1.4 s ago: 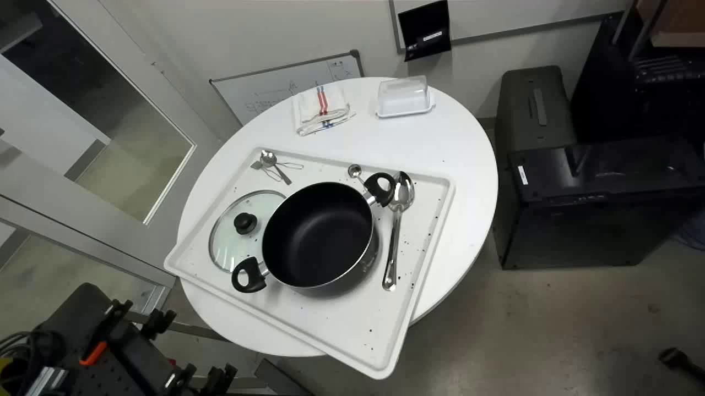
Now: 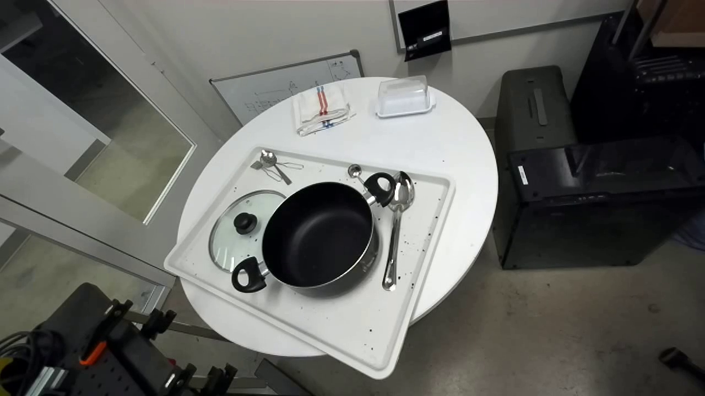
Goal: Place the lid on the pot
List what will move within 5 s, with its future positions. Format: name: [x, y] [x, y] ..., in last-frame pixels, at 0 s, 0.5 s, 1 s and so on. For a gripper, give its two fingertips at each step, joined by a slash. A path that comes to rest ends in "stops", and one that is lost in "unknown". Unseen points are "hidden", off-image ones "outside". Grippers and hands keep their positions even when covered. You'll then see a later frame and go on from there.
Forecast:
glass lid with black knob: [251, 231] [251, 231] [251, 231] [251, 231] [251, 231] [251, 231] [251, 231] [250, 230] [247, 227] [242, 223] [229, 213]
gripper: outside [125, 168]/[110, 143] [193, 203]/[179, 182] [230, 218]/[219, 200] [241, 222]/[232, 206] [245, 226]/[235, 212] [249, 229]/[240, 214] [250, 226]/[244, 217] [249, 224]/[243, 216] [240, 218]/[234, 210] [226, 207]/[220, 199]

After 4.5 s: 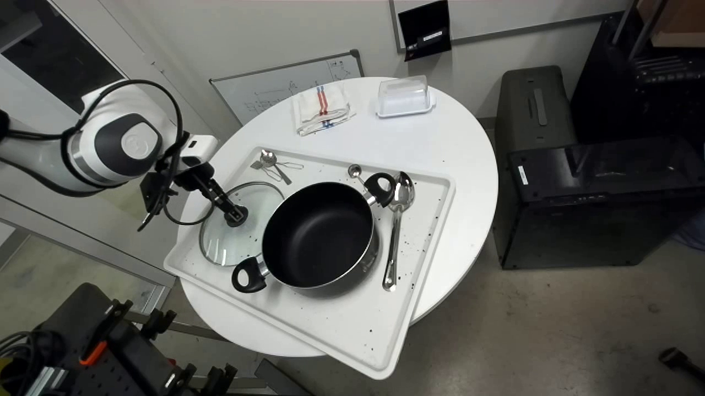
glass lid with black knob: [242, 223] [229, 214] [218, 205] [231, 204] [258, 215] [283, 228] [299, 231] [310, 231] stops
gripper: [241, 218]/[235, 210] [227, 207]/[220, 200] [216, 198]/[209, 191] [227, 197]/[220, 188] [254, 208]/[249, 197] [278, 223]/[274, 209] [294, 227]/[292, 211] [305, 227]/[303, 211] [308, 226]/[307, 210] [310, 230]/[308, 214] [309, 233]/[308, 216]

